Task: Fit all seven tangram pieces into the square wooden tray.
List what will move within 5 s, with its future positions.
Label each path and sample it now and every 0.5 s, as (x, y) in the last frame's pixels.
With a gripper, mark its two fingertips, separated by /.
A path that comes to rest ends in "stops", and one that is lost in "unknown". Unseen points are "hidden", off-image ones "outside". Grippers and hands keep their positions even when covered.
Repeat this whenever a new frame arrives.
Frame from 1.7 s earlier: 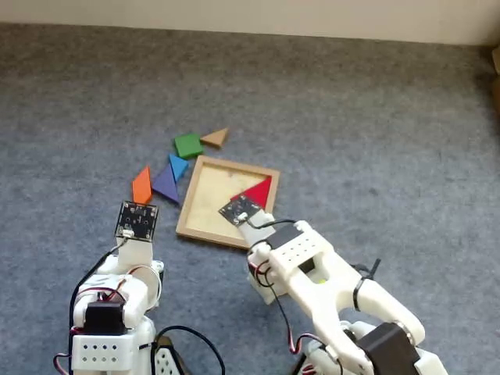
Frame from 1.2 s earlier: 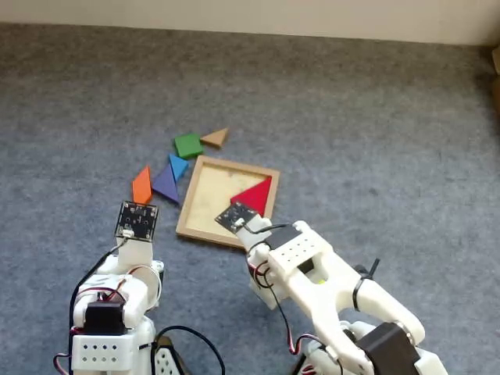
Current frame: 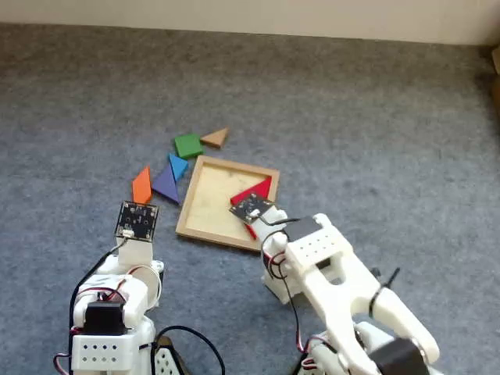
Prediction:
yellow large triangle: hidden hidden hidden (222, 176) (220, 173) (223, 173) (231, 177) (236, 180) stops
right gripper: (286, 280)/(305, 264) (262, 246)/(279, 230) (238, 212)/(254, 196) (219, 184)/(234, 169) (215, 183)/(230, 166) (216, 184)/(232, 166) (221, 188)/(238, 169) (237, 198)/(256, 180) (270, 215)/(291, 202) (303, 231)/(325, 224) (318, 232)/(340, 229)

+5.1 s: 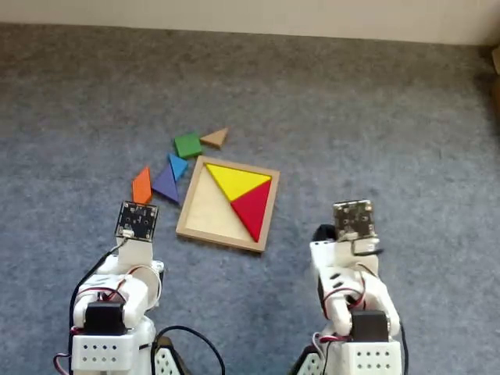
left gripper: (141, 270)/(148, 271) (141, 270)/(148, 271) (141, 270)/(148, 271) (141, 270)/(148, 271) (141, 270)/(148, 271) (133, 252)/(140, 256) (116, 224)/(124, 228) (108, 218)/(123, 225) (119, 200)/(147, 211) (135, 181)/(167, 188) (161, 160)/(193, 164)
right gripper: (320, 231)/(342, 230) (327, 266)/(344, 264) stops

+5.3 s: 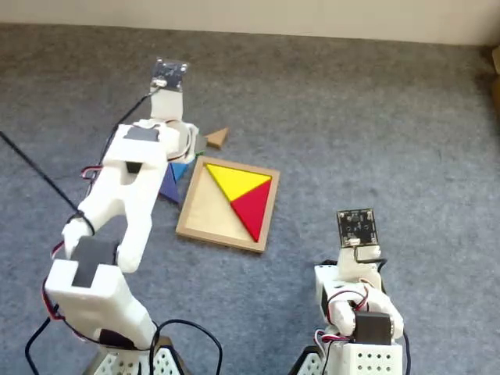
tan small triangle: (216, 138) (216, 138) (216, 138) hidden hidden hidden (166, 163) stops
green square: (188, 145) hidden hidden hidden hidden hidden (134, 172) (135, 175) (138, 175) stops
blue small triangle: (177, 167) hidden hidden hidden (171, 177) (170, 178) (174, 185) stops
purple medium triangle: (166, 184) (166, 184) hidden hidden (166, 195) (163, 195) (161, 196) stops
orange parallelogram: hidden (141, 188) (141, 188) (141, 188) (141, 189) (135, 191) (134, 195) stops
left gripper: (170, 148)/(203, 149) (194, 142)/(224, 148) (197, 139)/(222, 151) (199, 140)/(221, 155) (186, 145)/(206, 160) (162, 153)/(180, 168) (146, 159)/(162, 174) (144, 161)/(158, 177) (150, 162)/(165, 180) (152, 162)/(167, 181) (157, 161)/(168, 176)

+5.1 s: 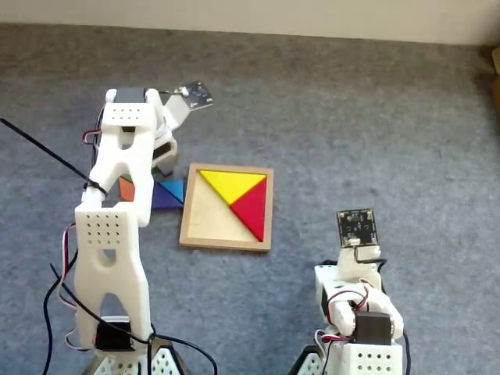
tan small triangle: (166, 162) (178, 168) (189, 173) (199, 178) (202, 183) stops
left gripper: (158, 161)/(169, 175) (171, 166)/(182, 179) (183, 170)/(196, 184) (194, 175)/(207, 188) (196, 181)/(213, 192) (196, 181)/(216, 190) (173, 177)/(198, 186) (133, 170)/(160, 182) (123, 164)/(150, 180) stops

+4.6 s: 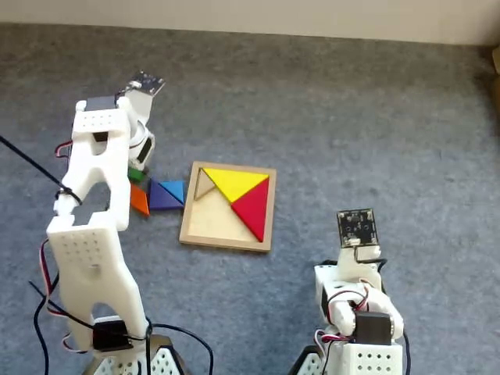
tan small triangle: (203, 185) (203, 185) (203, 185) (203, 185) (203, 185) (203, 185) (203, 185) hidden hidden hidden (202, 174)
green square: (133, 170) (133, 170) (133, 170) (136, 170) (155, 173) (173, 175) (190, 180) (205, 195) (213, 201) (212, 197) (210, 193)
left gripper: (124, 161)/(146, 177) (124, 161)/(149, 177) (124, 162)/(151, 178) (128, 162)/(157, 180) (147, 166)/(174, 184) (165, 170)/(191, 188) (183, 175)/(207, 193) (197, 186)/(220, 203) (204, 191)/(227, 207) (201, 186)/(223, 202) (198, 181)/(219, 197)

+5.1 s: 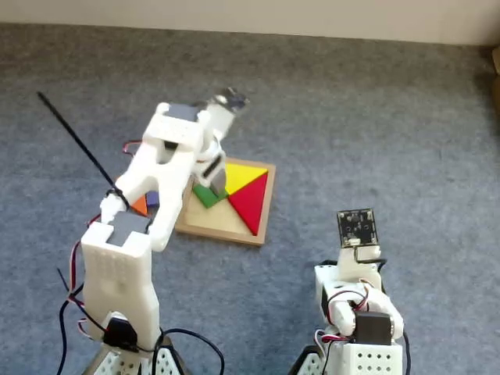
blue small triangle: hidden hidden (174, 187) (173, 190) (171, 194) (164, 200) (140, 209) (133, 213) (134, 213) (133, 218) (135, 222)
purple medium triangle: (158, 196) (158, 196) (158, 196) (159, 199) (159, 203) (155, 211) (139, 225) (135, 228) (135, 228) (136, 233) (139, 246)
orange parallelogram: (134, 199) (134, 199) (134, 199) (133, 198) (132, 197) (128, 197) (110, 200) (101, 203) (99, 205) (96, 206) hidden
left gripper: (198, 180)/(219, 196) (175, 177)/(200, 188) (152, 173)/(180, 180) (151, 176)/(179, 184) (155, 182)/(181, 191) (152, 189)/(177, 201) (128, 200)/(152, 212) (118, 201)/(141, 214) (112, 200)/(132, 214) (109, 203)/(127, 219) (112, 212)/(130, 228)

